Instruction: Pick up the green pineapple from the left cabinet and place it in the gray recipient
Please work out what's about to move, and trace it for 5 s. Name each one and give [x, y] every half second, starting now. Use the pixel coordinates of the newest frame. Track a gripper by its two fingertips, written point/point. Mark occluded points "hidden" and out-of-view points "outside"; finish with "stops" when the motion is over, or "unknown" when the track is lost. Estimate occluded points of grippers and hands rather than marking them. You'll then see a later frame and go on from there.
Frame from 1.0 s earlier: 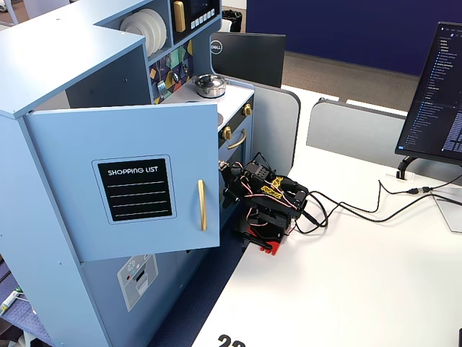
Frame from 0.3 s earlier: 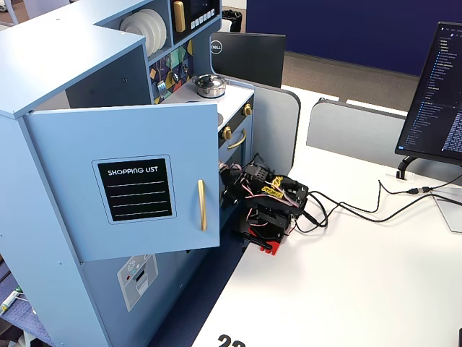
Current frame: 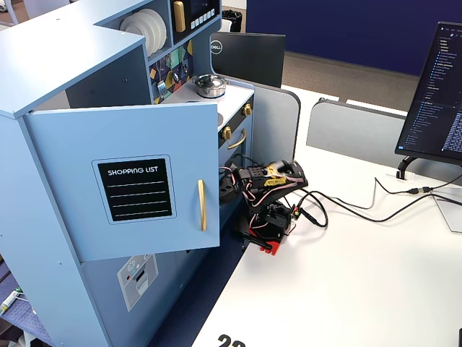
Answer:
green toy pineapple: hidden hidden hidden hidden hidden hidden hidden hidden hidden [185, 102] [167, 106]
black robot gripper: [197, 205]/[201, 209] [182, 185]/[186, 194] [163, 181]/[169, 198] [149, 180]/[156, 201] [141, 182]/[148, 200] [135, 184]/[141, 199] [133, 186]/[137, 196] [155, 173]/[159, 182] [188, 136]/[188, 144] [185, 104]/[182, 111] [174, 116]/[171, 122]

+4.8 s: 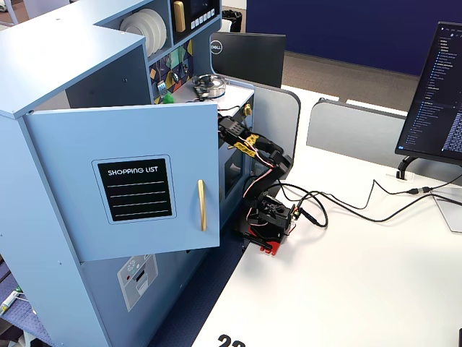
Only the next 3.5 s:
black robot gripper: [167, 108]/[164, 114] [183, 128]/[181, 134] [199, 148]/[199, 154] [210, 169]/[213, 174] [217, 190]/[220, 194] [221, 204]/[225, 207] stops

